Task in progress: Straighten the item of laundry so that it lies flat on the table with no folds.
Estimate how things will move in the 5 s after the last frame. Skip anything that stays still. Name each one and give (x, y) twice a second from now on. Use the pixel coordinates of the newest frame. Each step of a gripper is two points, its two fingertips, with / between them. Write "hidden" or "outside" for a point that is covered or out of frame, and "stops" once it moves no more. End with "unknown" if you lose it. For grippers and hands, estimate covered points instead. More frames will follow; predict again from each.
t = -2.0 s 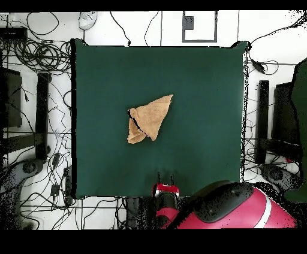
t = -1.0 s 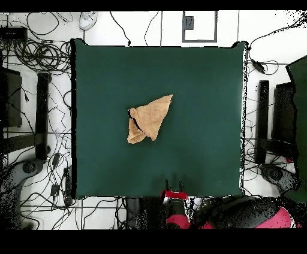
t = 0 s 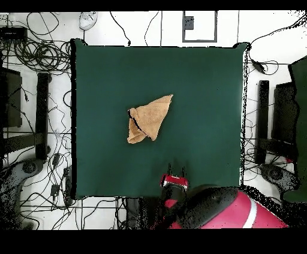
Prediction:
gripper: (172, 163)/(181, 165) (171, 156)/(180, 158) (169, 154)/(177, 156) (161, 152)/(170, 154) (159, 152)/(167, 154) (158, 153)/(167, 154) (157, 153)/(166, 154) (156, 154)/(164, 155) (154, 157)/(162, 159) (152, 159)/(160, 161) (155, 155)/(164, 157)

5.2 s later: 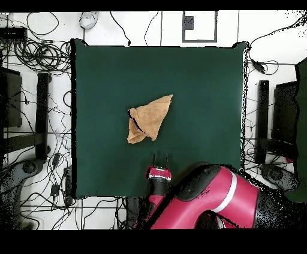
gripper: (156, 155)/(165, 156) (160, 152)/(169, 154) (163, 147)/(172, 148) (164, 145)/(172, 146) (164, 144)/(172, 146) (163, 144)/(172, 145) (164, 143)/(172, 145) (164, 143)/(172, 145) (164, 143)/(172, 145) (162, 138)/(171, 140) (162, 134)/(171, 136)

